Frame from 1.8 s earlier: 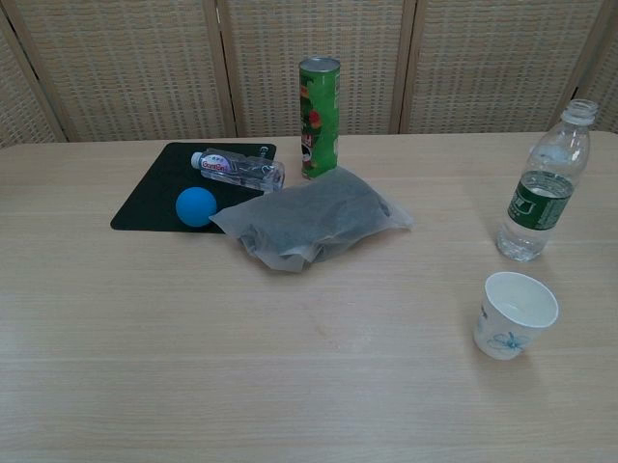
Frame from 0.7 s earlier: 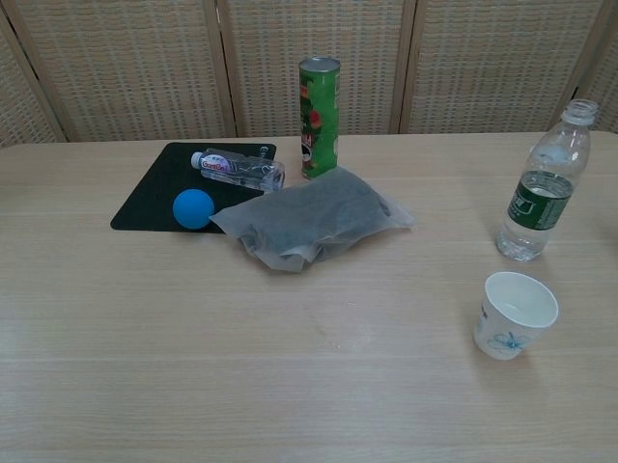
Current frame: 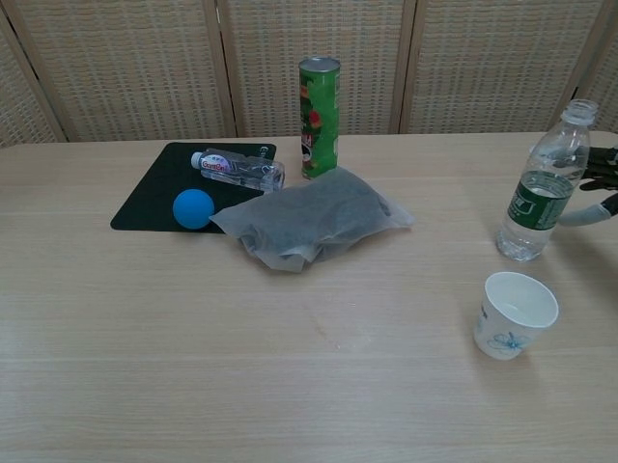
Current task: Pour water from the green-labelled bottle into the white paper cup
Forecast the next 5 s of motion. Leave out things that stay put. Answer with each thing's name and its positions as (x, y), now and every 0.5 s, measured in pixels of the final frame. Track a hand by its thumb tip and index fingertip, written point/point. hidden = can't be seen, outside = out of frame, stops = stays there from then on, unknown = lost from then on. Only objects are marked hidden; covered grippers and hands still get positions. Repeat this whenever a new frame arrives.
green-labelled water bottle: (545, 187) (535, 186) (533, 183) (567, 159) hidden hidden hidden (616, 245) stops
right robot hand: (558, 220)/(552, 152) (522, 213)/(522, 154) (506, 202)/(508, 166) (539, 177)/(535, 145) outside outside outside (616, 265)/(610, 214) (616, 268)/(591, 214) (616, 270)/(575, 221) (616, 272)/(567, 221)

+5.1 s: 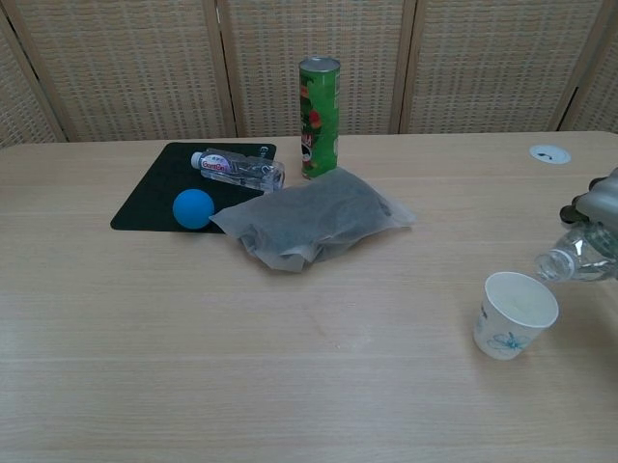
green-labelled water bottle: (616, 247) (616, 246) (616, 245) (611, 232) (593, 195) (561, 176) (534, 181) (524, 191) (520, 200) (519, 205) (519, 205)
right robot hand: (616, 272)/(566, 221) (616, 270)/(568, 220) (616, 269)/(571, 218) (611, 261)/(568, 208) (576, 232)/(552, 178) (533, 215)/(524, 169) (503, 210)/(502, 176) (493, 213)/(495, 184) (493, 224)/(487, 189) (503, 233)/(494, 171) (551, 239)/(533, 160)

